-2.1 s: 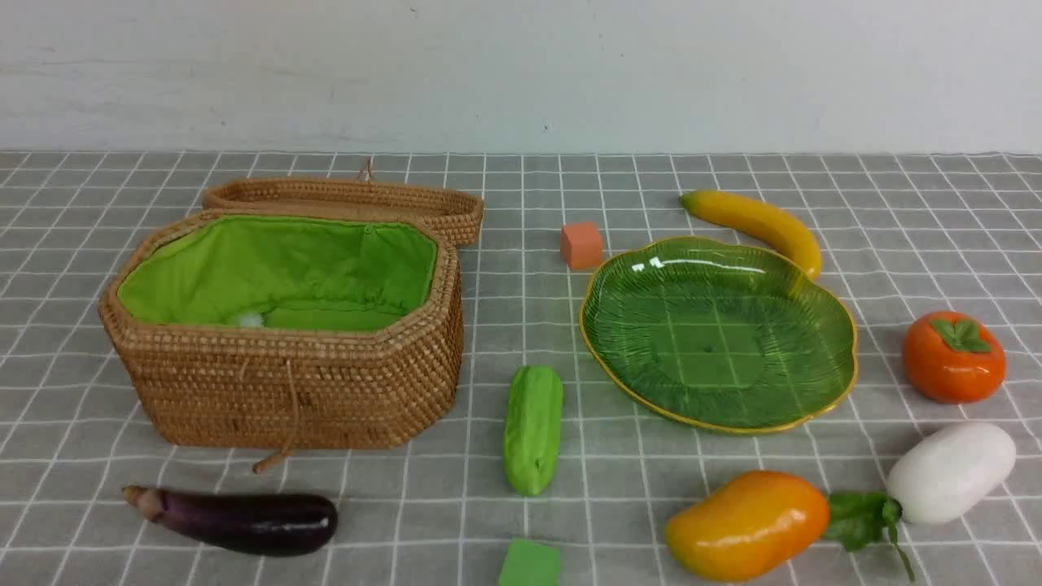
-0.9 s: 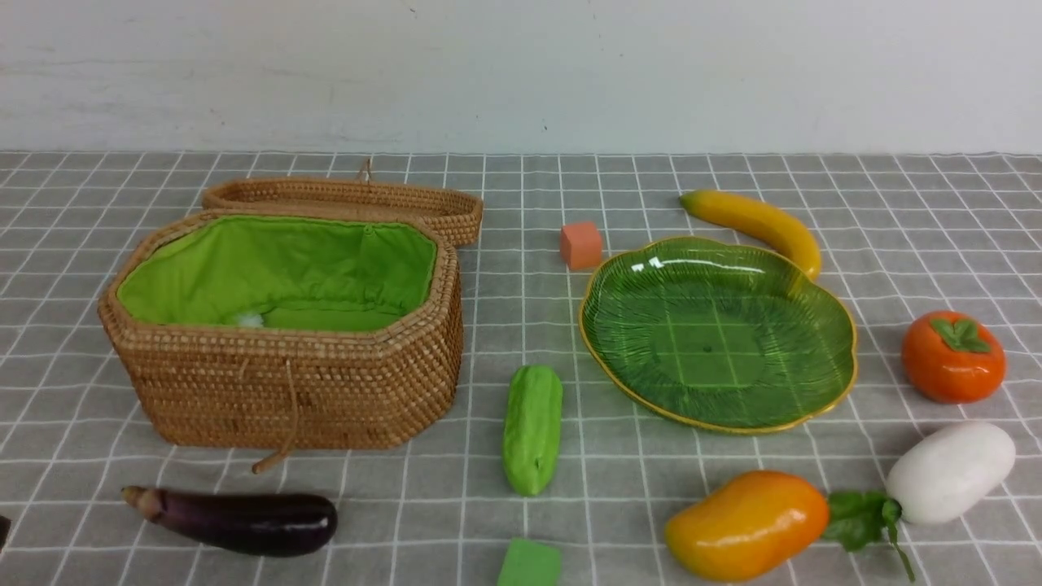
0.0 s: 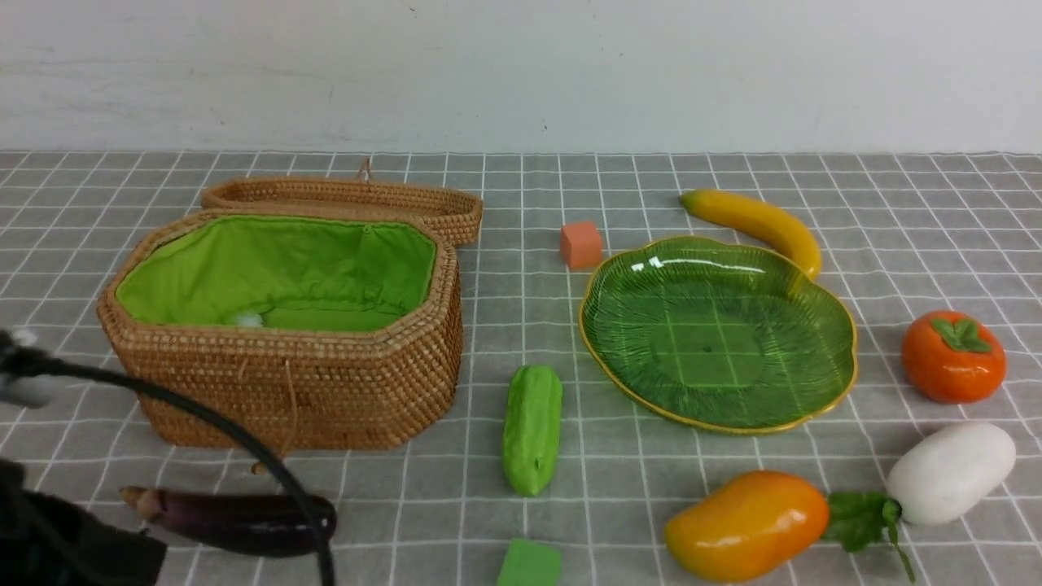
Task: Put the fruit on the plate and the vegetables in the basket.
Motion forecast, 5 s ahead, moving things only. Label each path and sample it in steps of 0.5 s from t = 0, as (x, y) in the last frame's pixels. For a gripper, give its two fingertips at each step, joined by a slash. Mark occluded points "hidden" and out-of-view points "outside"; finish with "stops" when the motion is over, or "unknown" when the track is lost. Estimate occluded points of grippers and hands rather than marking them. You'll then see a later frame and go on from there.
purple eggplant: (233, 519) (233, 519) (230, 520) (219, 521) (200, 521) (244, 247) (277, 260) (316, 322) hidden hidden hidden
green cucumber: (532, 428) (532, 428) (532, 428) (532, 428) (532, 428) (532, 428) (532, 428) (532, 428) (532, 428) (471, 334) (409, 240)
robot's left gripper: (144, 566)/(144, 566) (283, 538)/(286, 556) (327, 476)/(328, 552) (299, 502)/(288, 566) (291, 512)/(282, 571) (312, 211)/(325, 278) (336, 187)/(360, 262) (435, 311)/(456, 327) (534, 404)/(586, 439) (504, 428)/(563, 458) (537, 384)/(593, 418)

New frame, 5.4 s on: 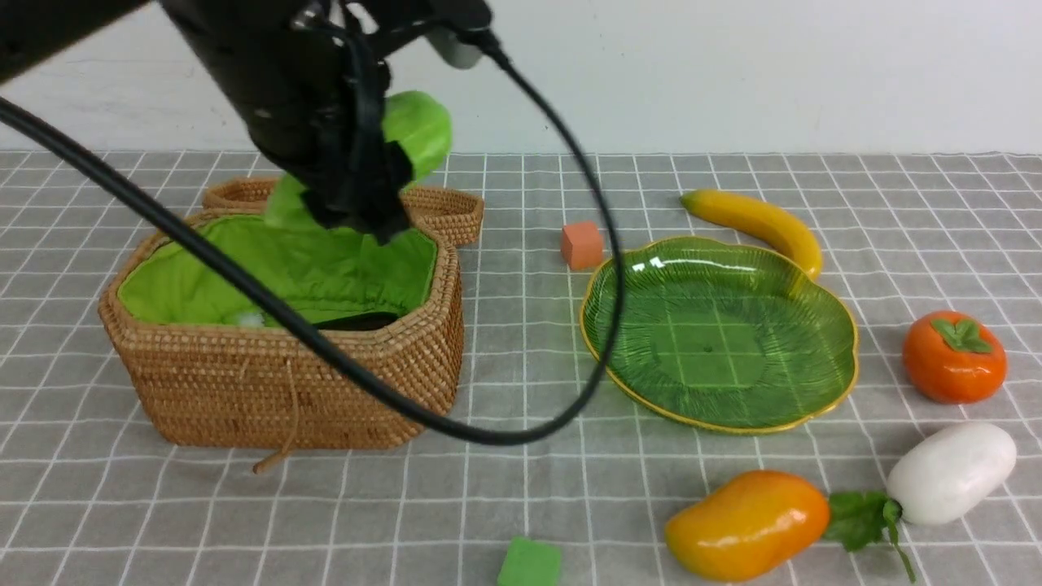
green cucumber: (360, 164) (304, 280) hidden hidden hidden hidden hidden hidden hidden hidden hidden
orange mango: (747, 524) (747, 524) (747, 524) (747, 524) (747, 524) (747, 524) (756, 521) (767, 473) (741, 315) (719, 331) (716, 332)
robot's left gripper: (329, 159)/(370, 216) (262, 198)/(300, 271) (431, 298)/(432, 299) (554, 373)/(554, 373) (199, 546)/(199, 546) (140, 563)/(140, 563) outside (165, 550)/(165, 550) (179, 521)/(179, 521) stops
robot's right gripper: outside outside outside outside (876, 492)/(883, 475) (752, 534)/(725, 442) outside/(705, 511) (729, 523)/(744, 450) (687, 312)/(744, 295) (759, 276)/(829, 265) (974, 416)/outside

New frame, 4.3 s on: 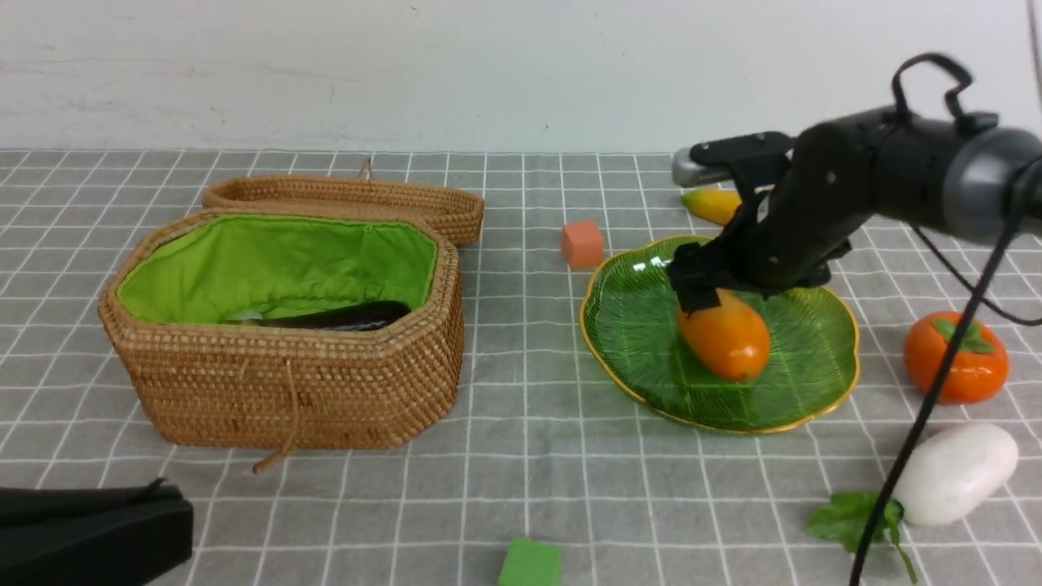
white radish with leaves: (948, 474) (948, 474) (957, 482) (966, 519) (511, 230) (308, 228) (286, 306) stops
red-orange persimmon: (954, 356) (954, 356) (954, 356) (954, 356) (954, 356) (954, 356) (954, 356) (954, 356) (954, 356) (928, 353) (922, 352)
robot's left gripper: (179, 520)/(179, 520) (179, 519)/(179, 519) (184, 530)/(184, 530) (183, 542)/(183, 542) (95, 486)/(95, 486) (44, 449)/(45, 449) (108, 471)/(109, 472) (185, 504)/(186, 505) (183, 506)/(184, 508) (181, 494)/(182, 497) (175, 483)/(176, 486)
robot's right gripper: (688, 300)/(761, 284) (993, 386)/outside (920, 446)/(1013, 492) (907, 500)/(983, 526) (469, 152)/(523, 120) (222, 244)/(258, 179) (384, 94)/(424, 53) (964, 206)/(993, 201) (986, 309)/outside (916, 325)/(968, 362) (893, 334)/(940, 356)

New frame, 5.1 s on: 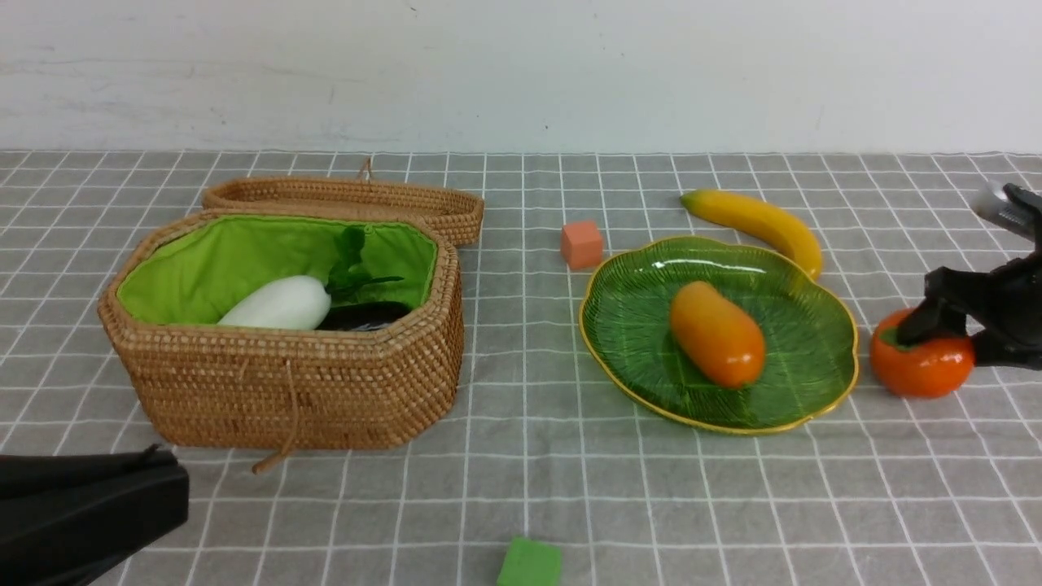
orange mango: (716, 332) (690, 327) (663, 322) (648, 319) (679, 329) (679, 329) (671, 327) (657, 324) (643, 321) (635, 319) (635, 319)
red-orange persimmon: (922, 352) (879, 346) (837, 341) (803, 337) stops
yellow banana: (760, 223) (760, 223) (760, 223) (762, 222) (768, 216) (830, 182) (809, 99) (768, 189) (728, 280) (703, 334) (703, 334)
robot's left gripper: (175, 483)/(176, 485) (175, 483)/(176, 485) (233, 463)/(234, 465) (304, 325)/(306, 326) (285, 334)/(288, 335) (283, 335)/(287, 337) (278, 329)/(282, 330) (272, 336)/(276, 338) (260, 331)/(260, 331) (224, 549)/(224, 549) outside
robot's right gripper: (906, 335)/(956, 355) (801, 269)/(850, 281) (792, 260)/(855, 267) (767, 195)/(812, 195) (770, 233)/(811, 232) (832, 198)/(863, 199) (814, 120)/(854, 124) (746, 305)/(787, 316) (762, 271)/(836, 280) (1030, 500)/(1030, 500) outside

